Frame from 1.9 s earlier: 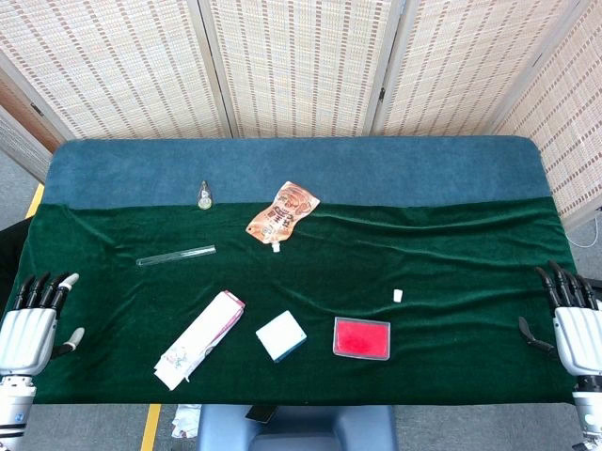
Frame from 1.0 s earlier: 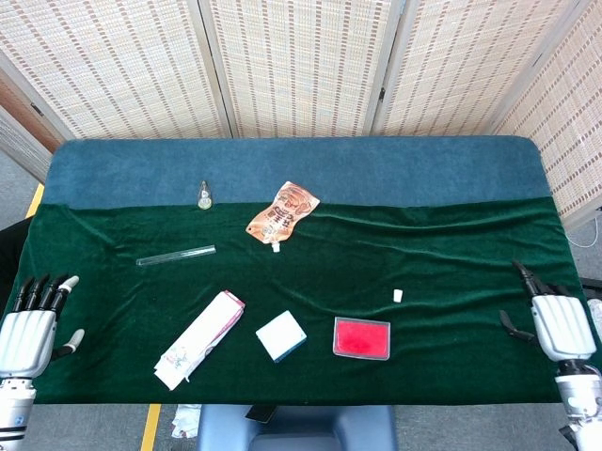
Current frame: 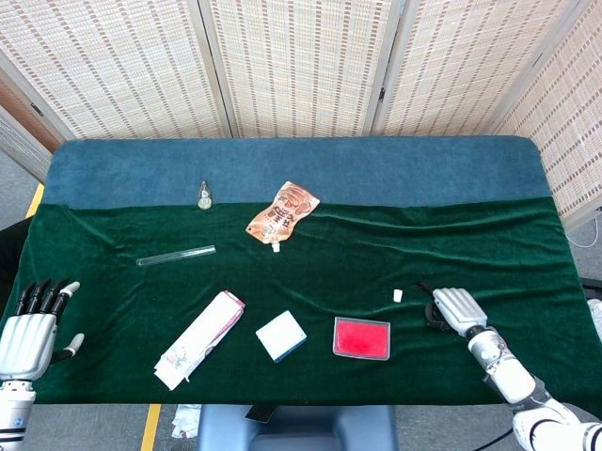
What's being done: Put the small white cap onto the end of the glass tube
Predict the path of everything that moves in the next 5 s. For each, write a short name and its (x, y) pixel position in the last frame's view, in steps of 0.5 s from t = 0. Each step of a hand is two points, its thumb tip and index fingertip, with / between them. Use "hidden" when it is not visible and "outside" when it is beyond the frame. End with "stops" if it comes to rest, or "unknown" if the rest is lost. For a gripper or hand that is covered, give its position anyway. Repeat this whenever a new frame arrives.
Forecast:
small white cap: (398, 296) (396, 300) (395, 305) stops
right robot hand: (430, 306)/(415, 285) (420, 310)/(403, 291) (416, 319)/(397, 300) (419, 328)/(399, 307) (421, 327)/(405, 301) (426, 328)/(423, 282) (411, 320)/(409, 288) (400, 319)/(398, 290) (400, 315)/(396, 295) stops

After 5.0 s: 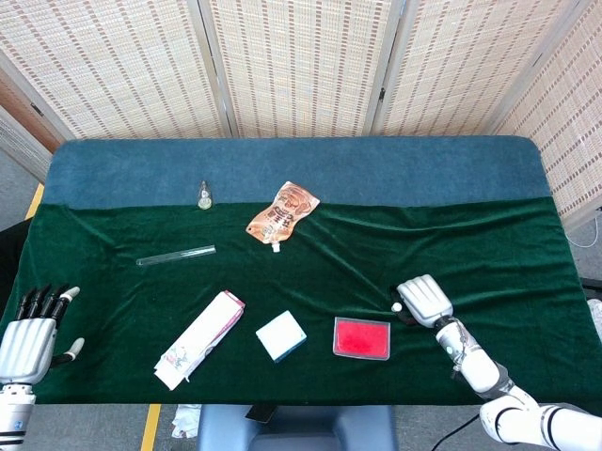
small white cap: (396, 307) (414, 290) (445, 272) (455, 271) (455, 272) (455, 273) (455, 273) (454, 273) (456, 273) (437, 266) (394, 261)
clear glass tube: (176, 256) (176, 256) (176, 256) (176, 256) (176, 256) (176, 256) (176, 256) (175, 255) (176, 255) (191, 256) (223, 264)
left robot hand: (82, 340)/(78, 288) (107, 315)/(111, 268) (150, 272)/(154, 241) (186, 261)/(190, 238) (187, 262)/(189, 245) (182, 261)/(182, 247) (182, 261)/(182, 248) (181, 260)/(181, 250) (182, 259)/(182, 250) (197, 261)/(198, 249) (229, 271)/(232, 257)
right robot hand: (399, 313)/(395, 300) (418, 297)/(413, 283) (449, 280)/(445, 265) (459, 277)/(456, 263) (458, 279)/(455, 265) (459, 280)/(456, 266) (459, 280)/(456, 266) (458, 280)/(455, 266) (460, 280)/(457, 266) (442, 273)/(440, 259) (399, 269)/(396, 253)

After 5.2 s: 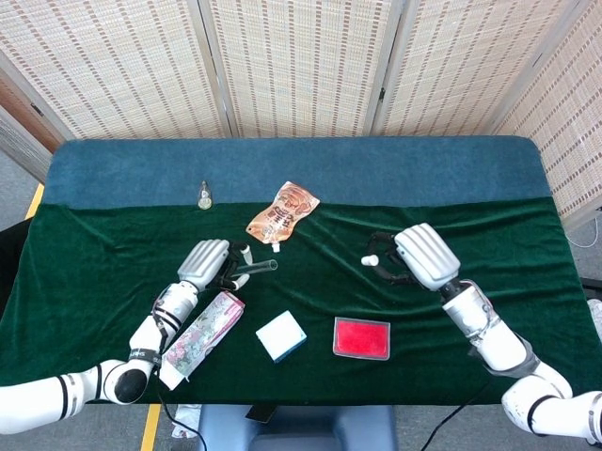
small white cap: (370, 260) (337, 273) (322, 278) (321, 279) (316, 279) (311, 278) (308, 278) (308, 279) (303, 283) (282, 279) (277, 278)
clear glass tube: (240, 270) (267, 278) (279, 281) (280, 283) (280, 283) (278, 284) (276, 286) (274, 284) (264, 278) (244, 274) (239, 275)
left robot hand: (246, 276)/(249, 262) (274, 285)/(277, 271) (285, 288)/(287, 274) (285, 289)/(288, 275) (284, 289)/(288, 276) (285, 290)/(288, 277) (285, 291)/(287, 277) (281, 290)/(284, 276) (266, 285)/(269, 272) (245, 280)/(249, 267) (229, 274)/(236, 254)
right robot hand: (375, 268)/(371, 252) (343, 280)/(338, 264) (329, 285)/(321, 268) (327, 286)/(320, 269) (323, 286)/(316, 269) (318, 286)/(311, 269) (315, 285)/(306, 266) (315, 282)/(303, 259) (332, 270)/(307, 230) (382, 263)/(363, 222) (426, 263)/(416, 222)

